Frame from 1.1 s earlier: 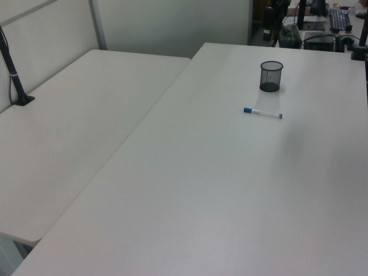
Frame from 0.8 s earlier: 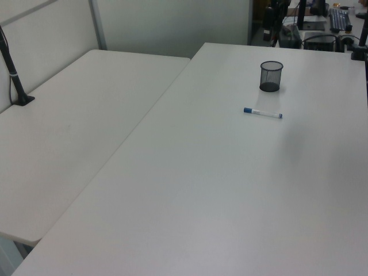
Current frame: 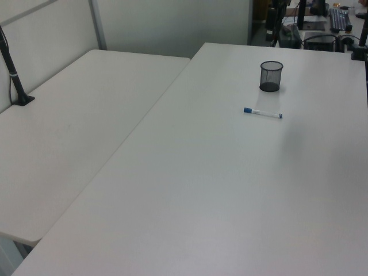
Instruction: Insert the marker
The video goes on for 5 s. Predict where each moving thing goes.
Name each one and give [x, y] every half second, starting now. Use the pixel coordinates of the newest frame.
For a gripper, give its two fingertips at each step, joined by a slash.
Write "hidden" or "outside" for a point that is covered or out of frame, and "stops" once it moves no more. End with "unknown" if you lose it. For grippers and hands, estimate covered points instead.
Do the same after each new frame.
white marker with blue cap: [263, 113] [263, 113] [263, 113] [263, 113] [262, 114] [262, 97] [265, 59] [277, 41] [266, 53] [261, 55] [263, 62]
gripper: [276, 31]/[268, 41] [269, 51]/[266, 63] [257, 76]/[250, 89] [257, 95]/[248, 107] [250, 106]/[245, 112] [244, 105]/[242, 108] [250, 50]/[247, 52] [263, 32]/[261, 33] [254, 43]/[252, 44] [249, 44]/[247, 46] [251, 53]/[249, 55]

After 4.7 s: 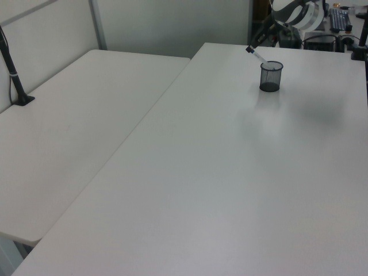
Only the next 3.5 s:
white marker with blue cap: [261, 59] [264, 64] [268, 69] stops
gripper: [249, 49]/[248, 51] [251, 54]/[250, 56] [257, 41]/[250, 50] [256, 24]/[249, 29] [276, 13]/[275, 13] [288, 14]/[280, 15] [280, 20]/[271, 27] [275, 24]/[266, 34]

